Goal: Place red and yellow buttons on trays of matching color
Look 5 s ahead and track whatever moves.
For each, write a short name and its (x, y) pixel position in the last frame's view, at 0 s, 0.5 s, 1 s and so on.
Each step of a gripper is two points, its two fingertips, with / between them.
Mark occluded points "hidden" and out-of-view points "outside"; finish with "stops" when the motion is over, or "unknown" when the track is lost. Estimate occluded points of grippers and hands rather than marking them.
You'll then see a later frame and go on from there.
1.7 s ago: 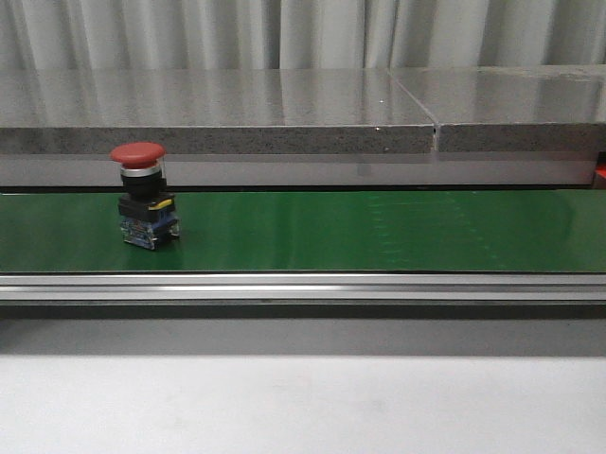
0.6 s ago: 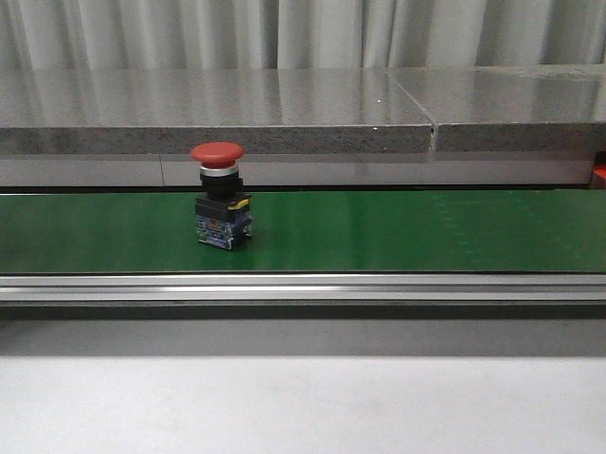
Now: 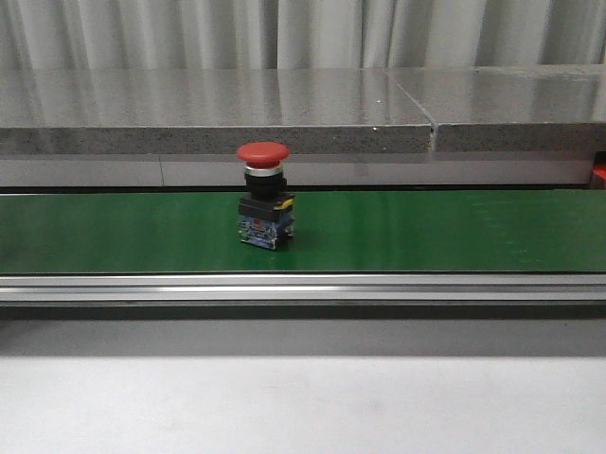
red push button: (265, 196) (301, 195) (338, 195) (376, 195) (411, 195) (450, 195) (488, 195) (524, 195) (560, 195) hidden hidden
yellow push button: hidden hidden (5, 208) (23, 195) (52, 195) (89, 195) (124, 195) (158, 194) (192, 194) (228, 194) (265, 194)
robot's right gripper: outside outside outside outside outside outside outside (604, 174)/outside (546, 176)/outside (593, 110)/outside outside

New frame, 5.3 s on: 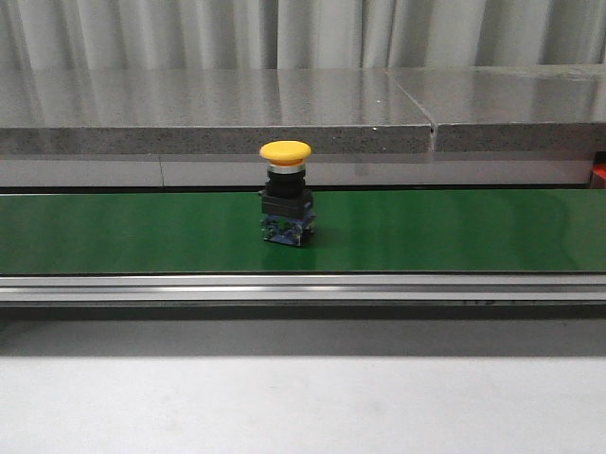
yellow push button: (287, 193) (324, 193) (360, 193) (394, 193) (430, 193) (465, 192) (505, 192) (542, 192) (578, 192) (599, 167) hidden
robot's right gripper: outside outside outside outside outside outside outside outside (572, 174)/outside (583, 169)/outside outside

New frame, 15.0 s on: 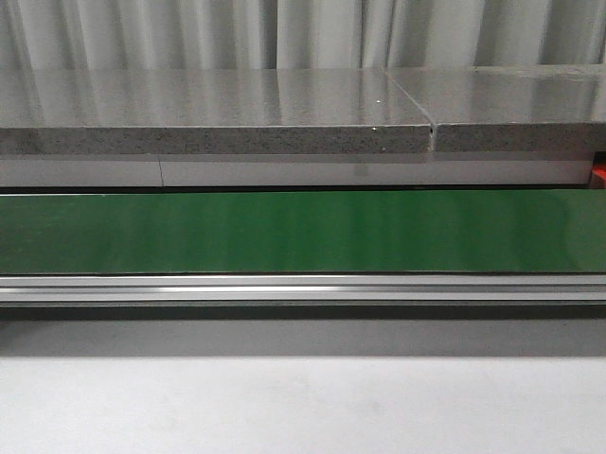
red push button: hidden hidden hidden hidden (7, 192) (24, 191) (58, 190) (96, 189) (130, 189) (163, 189) (196, 189)

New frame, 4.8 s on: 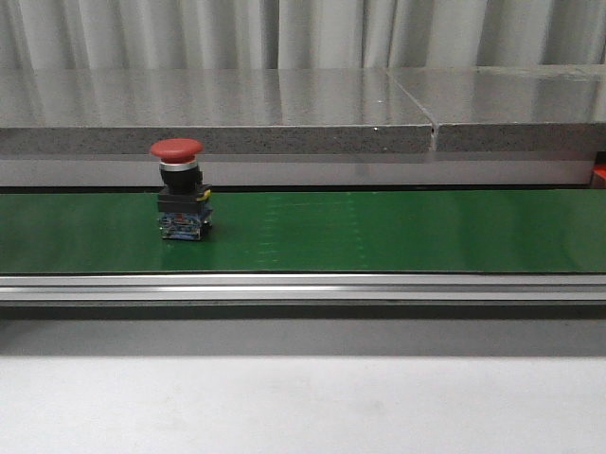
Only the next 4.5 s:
red push button: (182, 189) (217, 189) (252, 189) (288, 189) (322, 188) (359, 188) (394, 188) (435, 176) (495, 115) (555, 53)
yellow push button: hidden hidden hidden (4, 200) (26, 198) (58, 198) (92, 197) (128, 197) (165, 196) (202, 196)
robot's right gripper: outside outside outside outside outside outside outside (492, 127)/(545, 125) (448, 159)/(485, 156) (549, 20)/(580, 25)

